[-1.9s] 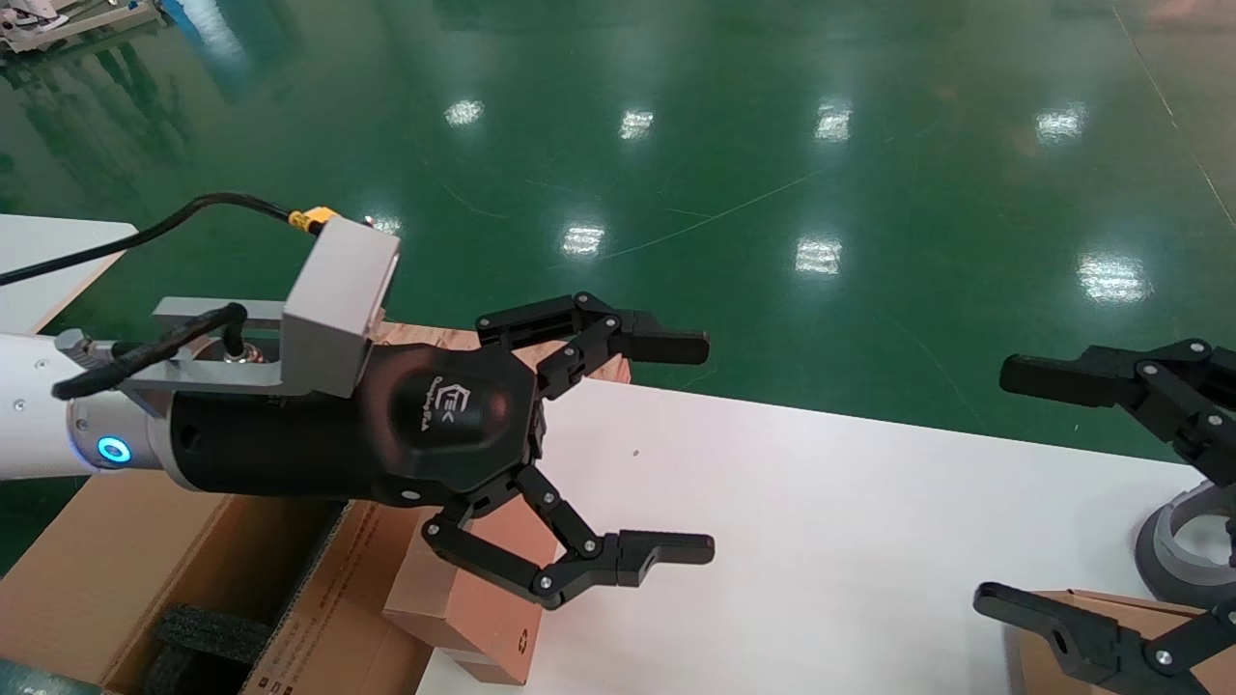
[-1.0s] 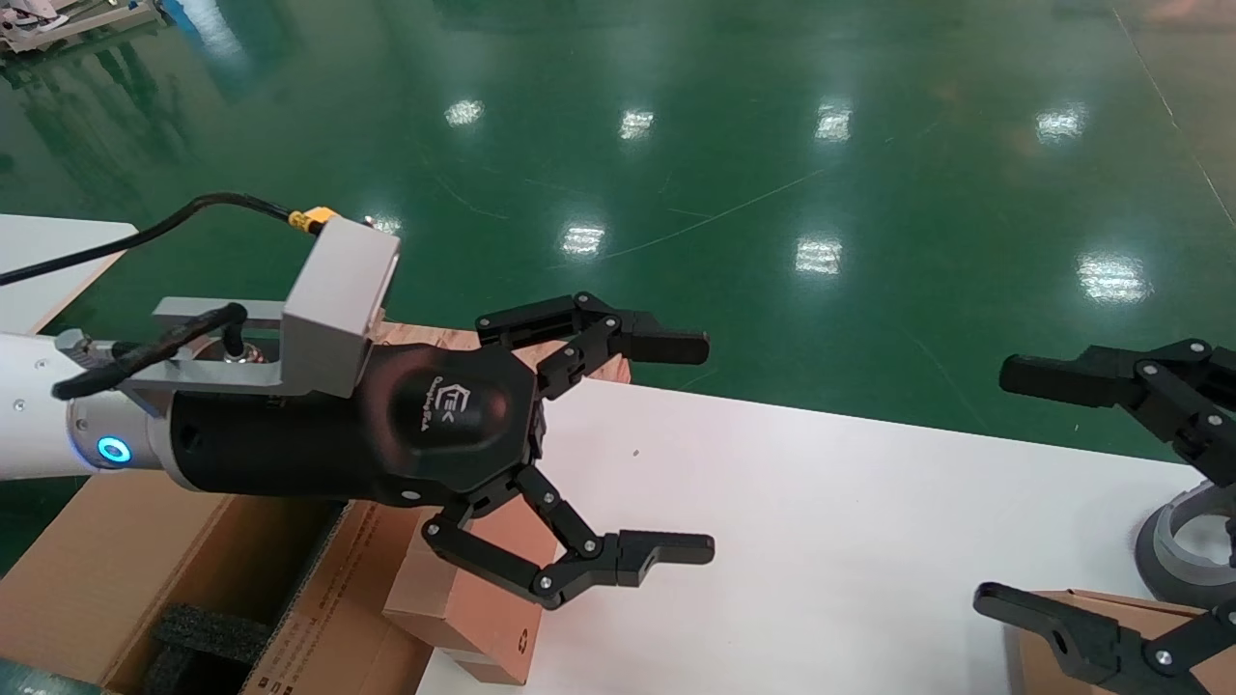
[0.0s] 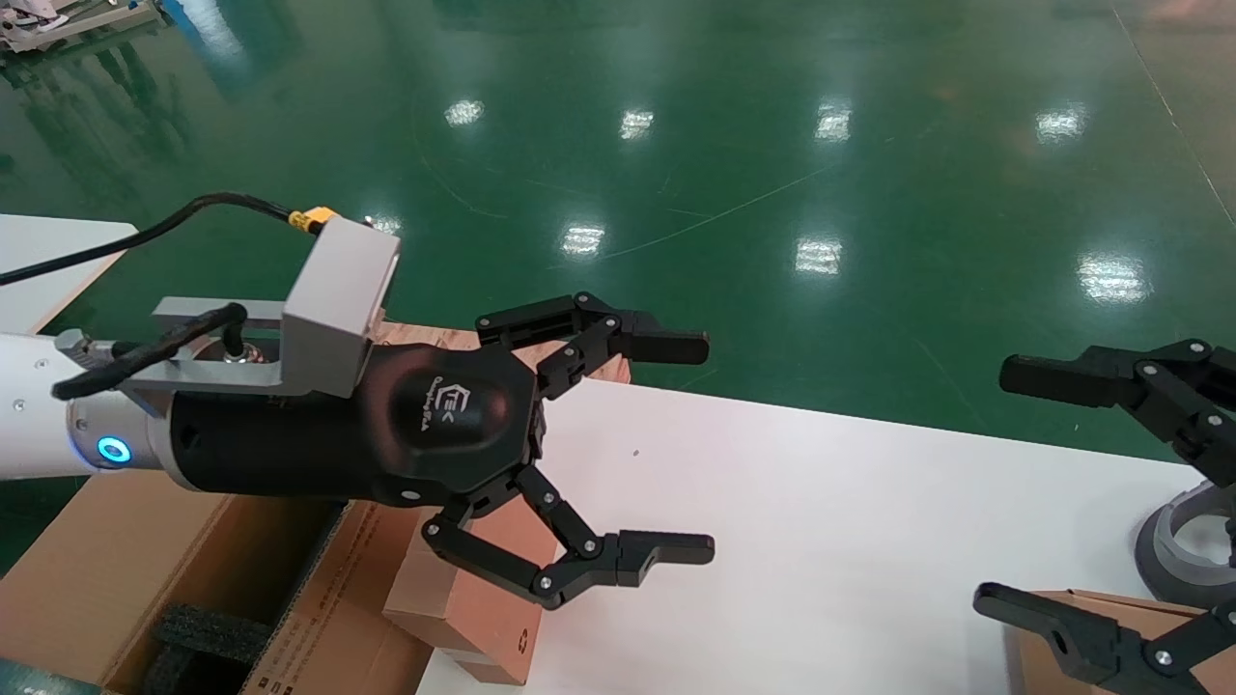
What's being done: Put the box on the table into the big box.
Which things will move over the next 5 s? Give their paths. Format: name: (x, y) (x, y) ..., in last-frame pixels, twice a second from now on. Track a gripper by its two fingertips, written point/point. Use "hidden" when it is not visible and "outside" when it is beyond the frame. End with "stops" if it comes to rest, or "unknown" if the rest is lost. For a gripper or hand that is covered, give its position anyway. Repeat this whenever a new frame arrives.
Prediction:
robot's left gripper: (711, 560)/(715, 382) (687, 530)/(688, 373) (615, 488)/(617, 365) (563, 465)/(555, 365) (545, 466)/(527, 380) (521, 500)/(498, 423) (486, 541)/(463, 463) (478, 572)/(454, 493) (482, 586)/(457, 506) (491, 600)/(466, 520) (496, 623)/(472, 541)

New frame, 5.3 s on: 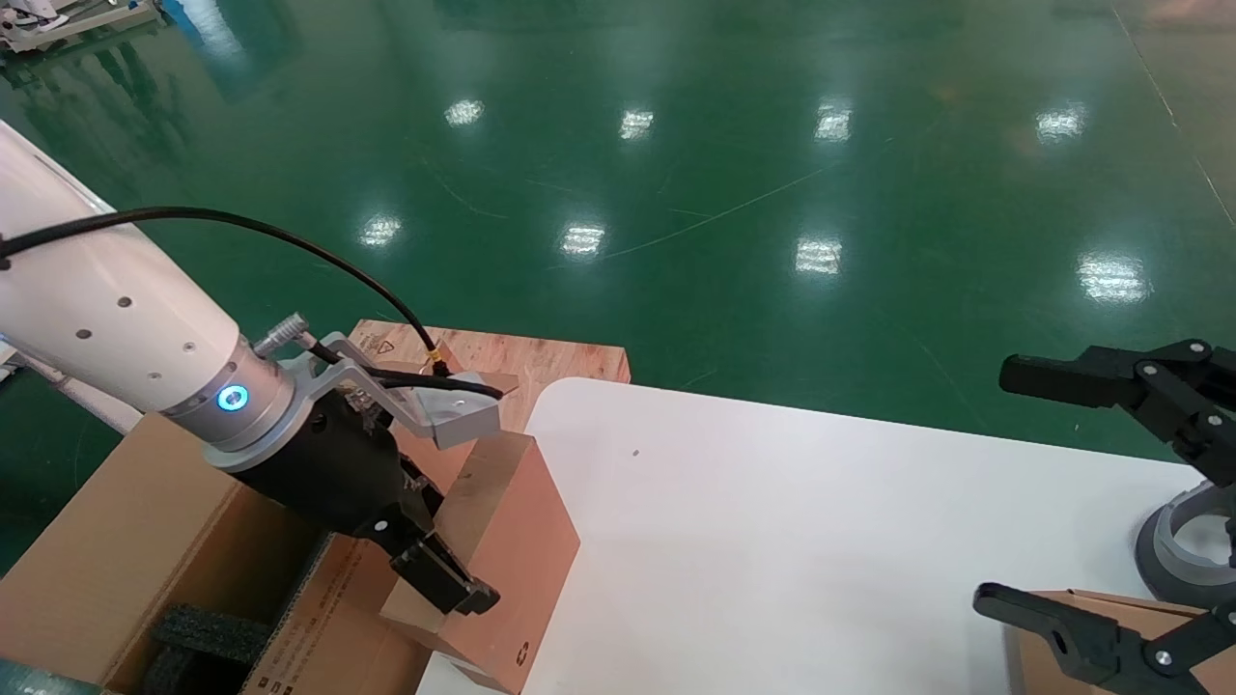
small cardboard box: (483, 562) (480, 561) (477, 560) (472, 563) (490, 501) (501, 300) (416, 111) (246, 199) (192, 349) (145, 482) (165, 490)
robot's left gripper: (496, 614)/(472, 535) (498, 594)/(475, 516) (499, 588)/(477, 516) (500, 581)/(483, 525) (518, 529)/(507, 500) (551, 288)/(538, 269) (420, 107)/(402, 87) (285, 201)/(268, 182) (242, 330)/(227, 313) (193, 460)/(178, 447) (212, 458)/(195, 449)
robot's right gripper: (1177, 672)/(1189, 447) (1177, 672)/(1189, 447) (1174, 667)/(1186, 448) (1149, 633)/(1162, 462) (1125, 580)/(1133, 493) (1119, 545)/(1121, 520) (1119, 538)/(1120, 527) (1119, 547)/(1121, 519) (1127, 587)/(1136, 488) (1157, 645)/(1170, 457) (1176, 670)/(1188, 447)

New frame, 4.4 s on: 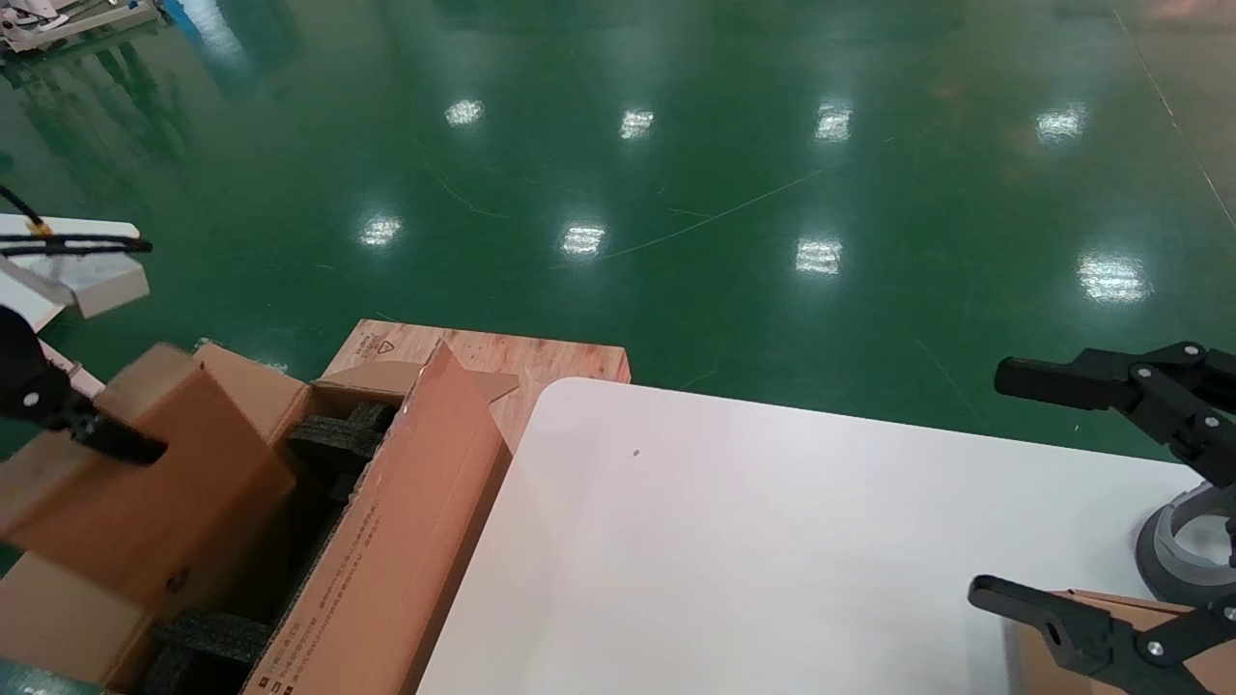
small cardboard box: (141, 481) (161, 489) (181, 497) (190, 496) (178, 488) (177, 483) (186, 484) (199, 490) (218, 504) (225, 514) (236, 521)
robot's left gripper: (199, 444)/(184, 429) (208, 461)/(190, 451) (224, 462)/(206, 456) (223, 464)/(205, 458) (217, 457)/(198, 450) (226, 440)/(208, 432) (232, 448)/(215, 441) (232, 467)/(215, 460) (246, 481)/(229, 474) (252, 491)/(236, 483) (256, 495)/(237, 485)
robot's right gripper: (1149, 632)/(1161, 463) (1175, 668)/(1186, 448) stops

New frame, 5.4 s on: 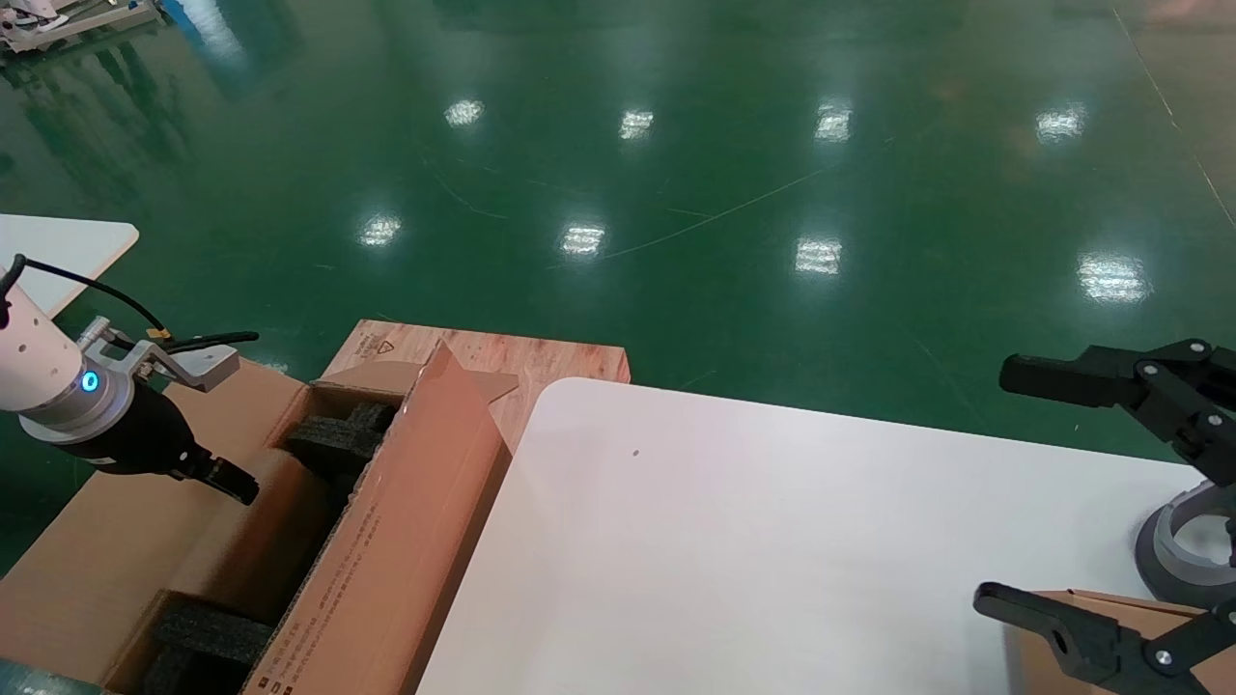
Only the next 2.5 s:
robot's left gripper: (262, 498)/(230, 482) (292, 469)/(243, 446) (359, 362)/(312, 336) (388, 333)/(346, 302) (446, 349)/(409, 310) (507, 368)/(476, 319)

